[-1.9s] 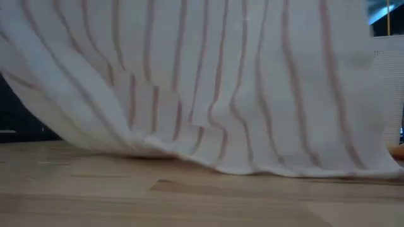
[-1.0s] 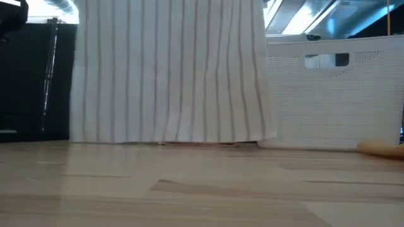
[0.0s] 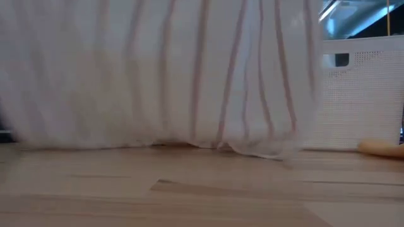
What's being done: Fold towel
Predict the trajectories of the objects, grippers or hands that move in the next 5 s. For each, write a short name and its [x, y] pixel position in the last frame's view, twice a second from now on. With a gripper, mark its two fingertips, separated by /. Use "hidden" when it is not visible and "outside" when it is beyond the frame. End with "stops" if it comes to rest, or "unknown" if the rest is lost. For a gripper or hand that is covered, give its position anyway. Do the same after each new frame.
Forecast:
white towel with red stripes: [158, 69] [202, 88] [202, 107] [196, 158] [199, 168] [197, 166] [199, 172] [199, 173] [196, 173] stops
left gripper: outside outside outside outside outside outside outside [9, 136]/[19, 132] [3, 138]/[9, 135] outside outside
right gripper: outside outside outside [285, 102]/[282, 97] [257, 66]/[258, 52] [243, 132]/[234, 126] [235, 110]/[231, 104] [266, 135]/[258, 128] [273, 143]/[265, 138] [268, 137]/[260, 131] [258, 131]/[252, 126]

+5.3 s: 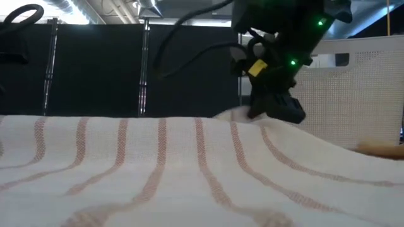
white towel with red stripes: [194, 173] [193, 174] [193, 175] [193, 177] [193, 178] [203, 176] [211, 173] stops
right gripper: [252, 119]/[248, 115] [260, 118]/[253, 115] [268, 118]/[258, 115] [253, 135]/[244, 131] [239, 153]/[230, 148] [281, 117]/[275, 112] [315, 88]/[310, 83] [310, 87]/[305, 81] [306, 84]/[300, 79] [302, 80]/[297, 75] [300, 78]/[295, 73]

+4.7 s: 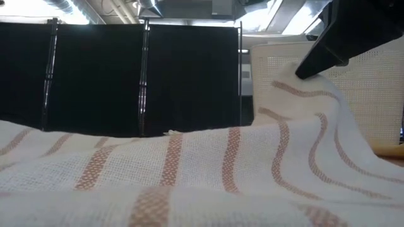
white towel with red stripes: [211, 172] [209, 171] [198, 162] [181, 146] [175, 139] [175, 145] [181, 153] [191, 160] [197, 173] [199, 178] [199, 178]
white perforated basket: [330, 93] [330, 93] [330, 93] [330, 93] [311, 95] [296, 97] [292, 97] stops
left gripper: outside outside outside [36, 52]/[40, 49] [45, 75]/[49, 71] [53, 95]/[56, 91] [27, 114]/[40, 111] outside outside outside [107, 19]/[112, 15]
right gripper: [301, 79]/[295, 74] [299, 78]/[294, 73] [289, 83]/[284, 78] [267, 98]/[263, 94] [258, 109]/[254, 106] [252, 118]/[249, 115] [256, 120]/[252, 117] [295, 148]/[285, 142] [336, 122]/[327, 117] [388, 96]/[377, 91] [292, 63]/[285, 55]

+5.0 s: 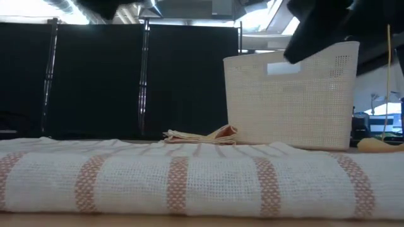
white towel with red stripes: [199, 178] [199, 178] [198, 178] [198, 179] [199, 179] [198, 174] [196, 159] [193, 145] [194, 126] [196, 112] [194, 128]
left gripper: [107, 19]/[112, 15] outside outside outside outside outside outside [23, 113]/[28, 110] outside outside outside
right gripper: [292, 63]/[285, 55] outside outside outside outside [348, 75]/[341, 66] [325, 98]/[319, 91] [303, 121]/[297, 116] [312, 111]/[307, 107] [331, 91]/[325, 87] [305, 115]/[300, 110]

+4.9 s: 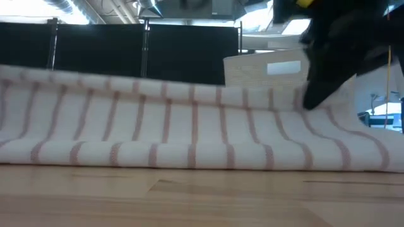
white towel with red stripes: [196, 125] [189, 141] [189, 148] [192, 148] [202, 152] [203, 152] [207, 150] [203, 143] [185, 134] [161, 125] [137, 120]
left gripper: outside [2, 119]/[7, 116] [1, 110]/[13, 110] outside outside [111, 108]/[119, 104] [153, 149]/[159, 147] [154, 149]/[161, 146] [111, 147]/[118, 145] [101, 147]/[108, 145] [77, 118]/[84, 114]
right gripper: [309, 110]/[304, 105] [290, 134]/[285, 130] [287, 117]/[283, 113] [270, 131]/[263, 125] [297, 122]/[292, 118] [341, 124]/[334, 117] [336, 150]/[327, 136] [296, 109]/[290, 103] [267, 74]/[261, 68] [235, 28]/[230, 22] [178, 21]/[173, 14]

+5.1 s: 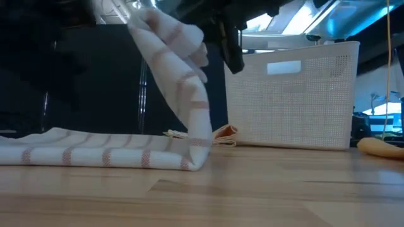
white towel with red stripes: [133, 120] [114, 123] [103, 127] [85, 137] [86, 136] [88, 137] [90, 139] [93, 142] [90, 141] [86, 140] [86, 144]
left gripper: [68, 110]/[76, 106] [33, 148]/[42, 146] [14, 147]/[23, 144] [8, 98]/[18, 93] [45, 61]/[64, 54] [84, 71]/[114, 61] [95, 97]/[118, 89] [107, 123]/[122, 118] [85, 134]/[95, 131] [77, 64]/[83, 62] [35, 132]/[47, 126]
right gripper: [165, 22]/[161, 15] [120, 41]/[116, 31] [108, 71]/[98, 50] [98, 97]/[78, 66] [121, 106]/[104, 83] [168, 145]/[156, 138] [174, 147]/[162, 139] [180, 148]/[169, 141] [182, 148]/[172, 142] [182, 148]/[172, 142] [178, 148]/[167, 141]

